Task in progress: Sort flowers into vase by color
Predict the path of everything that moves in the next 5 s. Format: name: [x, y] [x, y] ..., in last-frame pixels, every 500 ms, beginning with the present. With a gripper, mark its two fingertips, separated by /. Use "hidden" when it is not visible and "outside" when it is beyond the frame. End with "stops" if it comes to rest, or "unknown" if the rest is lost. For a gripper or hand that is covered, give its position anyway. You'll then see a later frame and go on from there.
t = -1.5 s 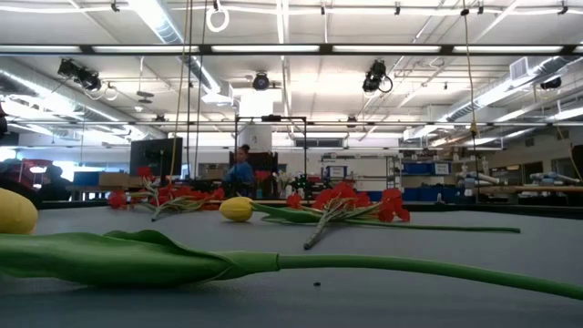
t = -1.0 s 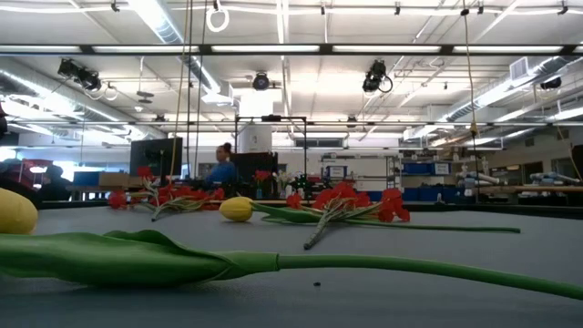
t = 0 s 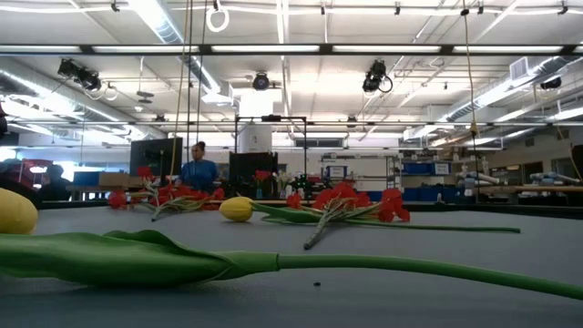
robot's left gripper: outside outside outside outside outside [167, 67]/[177, 60] [92, 126]/[112, 119] outside outside outside/[4, 207] outside/[8, 230]
robot's right gripper: outside outside outside outside outside outside outside/[392, 3] outside/[398, 17] stops

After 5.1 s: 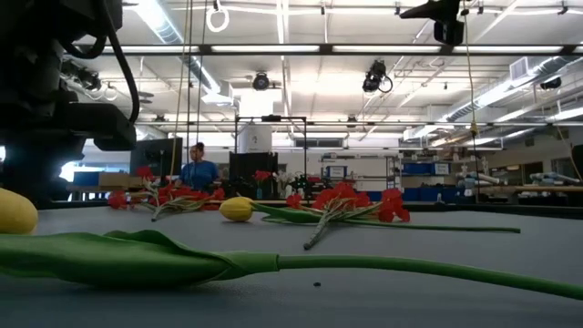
pale tulip with green stem: hidden hidden hidden [77, 217] [77, 217] [80, 217] [109, 188] [189, 103] [297, 4] [312, 2] [314, 2]
robot's left gripper: outside/[12, 230] outside/[23, 215] [36, 214]/[69, 212] [67, 203]/[86, 196] [87, 183]/[77, 180] [53, 219]/[29, 220] [72, 213]/[70, 213] [227, 78]/[226, 79] outside outside outside
robot's right gripper: outside/[401, 17] outside/[401, 19] outside/[401, 18] outside/[401, 17] outside/[401, 19] outside/[401, 19] outside/[401, 18] outside/[396, 9] outside outside outside

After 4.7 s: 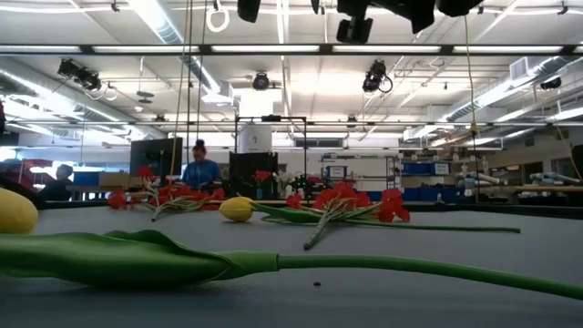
pale tulip with green stem: [315, 2] [312, 3] hidden hidden [377, 7] [394, 7] hidden hidden hidden hidden hidden
robot's right gripper: outside outside outside [346, 3]/[346, 4] outside outside outside outside outside outside outside

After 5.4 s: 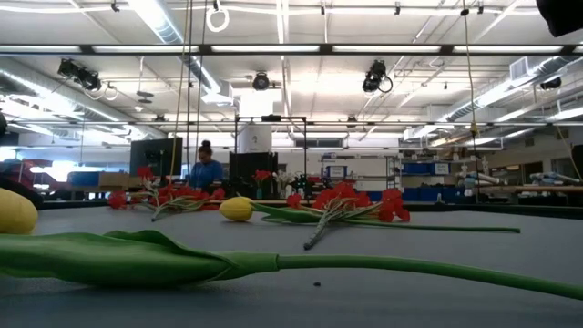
robot's right gripper: outside outside outside outside outside outside outside outside [319, 62]/[327, 81] [341, 153]/[364, 161] [318, 194]/[358, 207]

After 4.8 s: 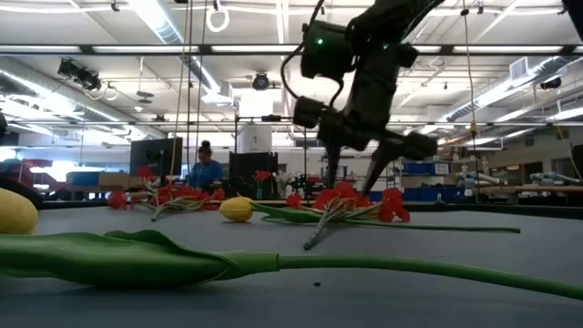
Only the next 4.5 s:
red flower sprig: [346, 208] [366, 209] [368, 207] [261, 133] [203, 48] [173, 14] hidden hidden [66, 7] [105, 7]
robot's left gripper: outside outside outside outside outside outside outside outside [130, 2]/outside outside
robot's right gripper: [332, 184]/[364, 193] [325, 202]/[379, 213] [355, 223]/[370, 225] [256, 135]/[258, 136] [202, 20]/[203, 22] outside outside outside outside outside

